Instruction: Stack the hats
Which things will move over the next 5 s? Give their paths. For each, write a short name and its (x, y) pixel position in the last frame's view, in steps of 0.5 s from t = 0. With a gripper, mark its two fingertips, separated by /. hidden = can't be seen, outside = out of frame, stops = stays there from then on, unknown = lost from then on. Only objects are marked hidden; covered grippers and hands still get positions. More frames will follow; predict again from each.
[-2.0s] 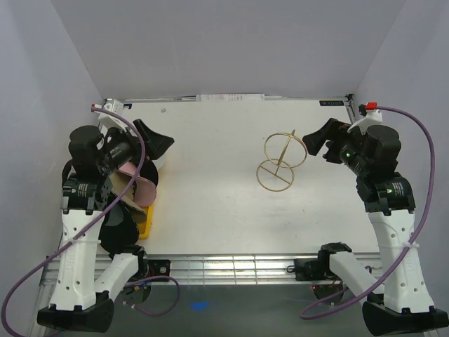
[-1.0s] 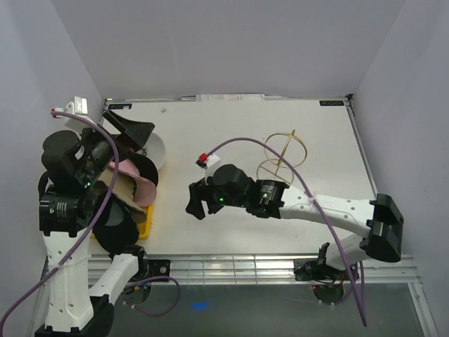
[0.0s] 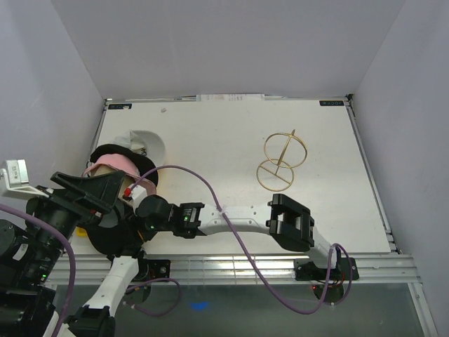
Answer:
black cap with gold logo: (109, 225) (107, 224) (107, 224) (107, 224) (105, 226) (100, 230) (94, 223) (117, 171) (248, 91) (318, 81) (333, 79)
robot's left gripper: (103, 177)/(121, 168) (107, 181)/(125, 173) (110, 181)/(128, 172) (111, 182)/(129, 173) (111, 183)/(129, 174) (112, 185)/(130, 176) (104, 175)/(122, 167) (110, 128)/(122, 119) (147, 107)/(151, 95) (162, 122)/(167, 109) (169, 130)/(174, 119)
robot's right gripper: (127, 237)/(137, 227) (126, 233)/(137, 224) (128, 229)/(140, 220) (126, 232)/(138, 224) (127, 227)/(130, 225) (122, 227)/(123, 227) (114, 220)/(114, 220) (142, 181)/(143, 181) (282, 122)/(283, 122) (329, 120)/(330, 120) (344, 115)/(345, 115)

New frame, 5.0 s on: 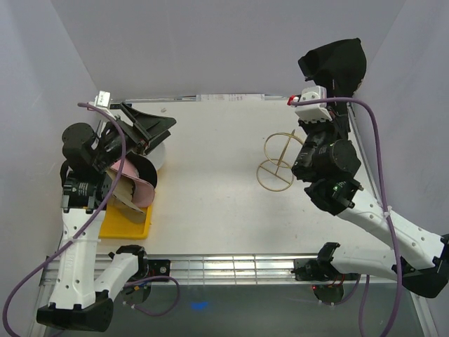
black cap with gold logo: (334, 79) (314, 93) (294, 106) (288, 120) (285, 126) (286, 132) (279, 134) (269, 139) (270, 143) stops
gold wire hat stand: (281, 161) (281, 161) (281, 161) (281, 161) (281, 161) (276, 160) (269, 156) (261, 150) stops
robot's left gripper: (168, 130)/(174, 118) (170, 132)/(176, 121) (171, 134)/(177, 123) (172, 136)/(178, 125) (173, 140)/(180, 129) (174, 143)/(181, 132) (174, 146)/(182, 135) (174, 147)/(182, 136) (174, 147)/(181, 136) (173, 151)/(181, 139) (172, 151)/(180, 139)
robot's right gripper: (345, 115)/(345, 115) (321, 122)/(322, 121) (301, 127)/(302, 127) (295, 139)/(296, 139) (291, 150)/(291, 149) (295, 156)/(295, 156) (283, 159)/(283, 159) (277, 161)/(276, 160) (274, 167)/(272, 156) (266, 173)/(263, 161) (256, 183)/(253, 170)

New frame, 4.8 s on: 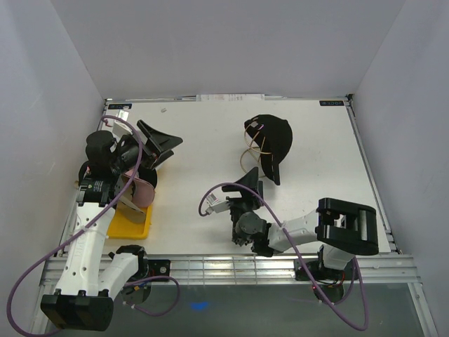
robot's left gripper: (172, 151)/(181, 139) (171, 152)/(181, 140) (171, 155)/(181, 142) (172, 157)/(182, 144) (174, 157)/(185, 145) (179, 159)/(190, 147) (184, 156)/(197, 147) (212, 173)/(230, 171) (247, 187)/(269, 190) (263, 175)/(286, 179) (265, 174)/(284, 178)
robot's right gripper: (260, 180)/(256, 167) (252, 185)/(249, 173) (258, 189)/(253, 178) (251, 151)/(264, 137) (248, 126)/(280, 113) (270, 96)/(313, 84) (255, 109)/(283, 85) (273, 116)/(293, 107) (293, 112)/(311, 113) stops

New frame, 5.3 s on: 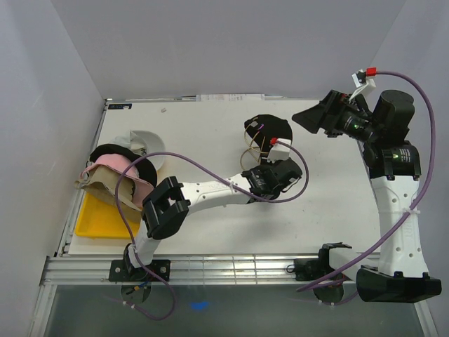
black cap with gold logo: (270, 143) (270, 137) (271, 130) (264, 128) (243, 130) (233, 130) (232, 141) (232, 149) stops
gold wire hat stand: (260, 149) (257, 148) (255, 147) (248, 147) (235, 149) (233, 150) hidden hidden hidden hidden hidden
robot's left gripper: (268, 170)/(280, 172) (275, 171)/(275, 172) (277, 161)/(278, 161) (261, 151)/(261, 151) (238, 149)/(238, 149) (226, 149)/(226, 149) (223, 163)/(223, 163) (222, 169)/(222, 169) (221, 172)/(221, 172) stops
robot's right gripper: (294, 115)/(310, 118) (294, 117)/(310, 119) (294, 120)/(311, 122) (295, 123)/(312, 124) (294, 126)/(312, 127) (295, 127)/(313, 128) (294, 128)/(312, 129) (293, 130)/(311, 131) (272, 136)/(292, 134) (240, 120)/(263, 116) (218, 128)/(241, 121)

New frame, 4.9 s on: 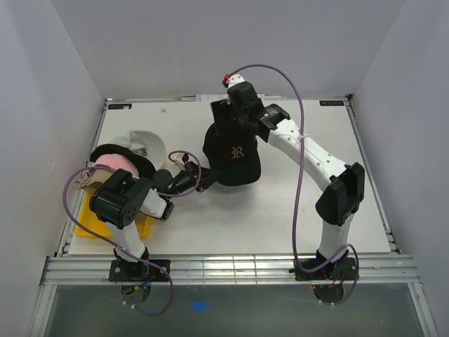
black cap with gold logo: (232, 150) (234, 150) (239, 150) (255, 152) (263, 153) (266, 154) stops
robot's left gripper: (223, 174)/(223, 173) (224, 173)/(224, 173) (228, 171)/(228, 171) (243, 171)/(243, 171) (250, 179)/(252, 172) (245, 184)/(251, 174) (240, 184)/(248, 176) (237, 180)/(246, 173) (236, 167)/(245, 160) (236, 166)/(245, 159) (231, 166)/(241, 158)
robot's right gripper: (219, 126)/(241, 120) (219, 128)/(241, 122) (228, 126)/(250, 121) (247, 126)/(270, 123) (257, 128)/(280, 124) (257, 128)/(280, 125) (259, 132)/(283, 128) (259, 133)/(283, 129) (260, 134)/(285, 130) (263, 137)/(288, 133) (262, 133)/(288, 129)

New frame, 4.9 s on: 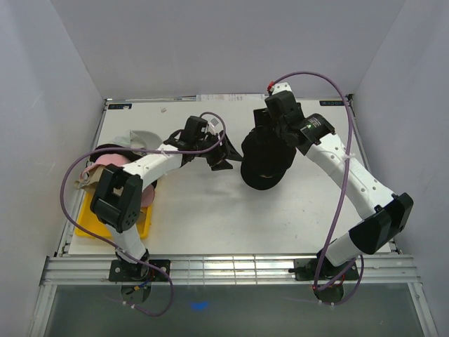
beige cap: (111, 192) (111, 192) (111, 192) (111, 192) (111, 192) (111, 192) (110, 194) (106, 183) (106, 152) (106, 122) (172, 78)
robot's left gripper: (232, 167)/(242, 159) (215, 160)/(227, 154) (146, 182)/(157, 172) (131, 205)/(144, 192) (125, 209)/(138, 195) (126, 211)/(137, 195) (129, 210)/(135, 201) (130, 197)/(130, 197) (124, 164)/(124, 164) (120, 136)/(120, 136) (179, 96)/(179, 96)
robot's right gripper: (263, 135)/(288, 131) (261, 122)/(287, 118) (259, 129)/(283, 123) (257, 144)/(279, 137) (258, 148)/(280, 140) (258, 151)/(280, 143) (258, 153)/(280, 145) (258, 153)/(280, 145) (258, 154)/(279, 146) (256, 155)/(277, 147) (272, 129)/(293, 126)

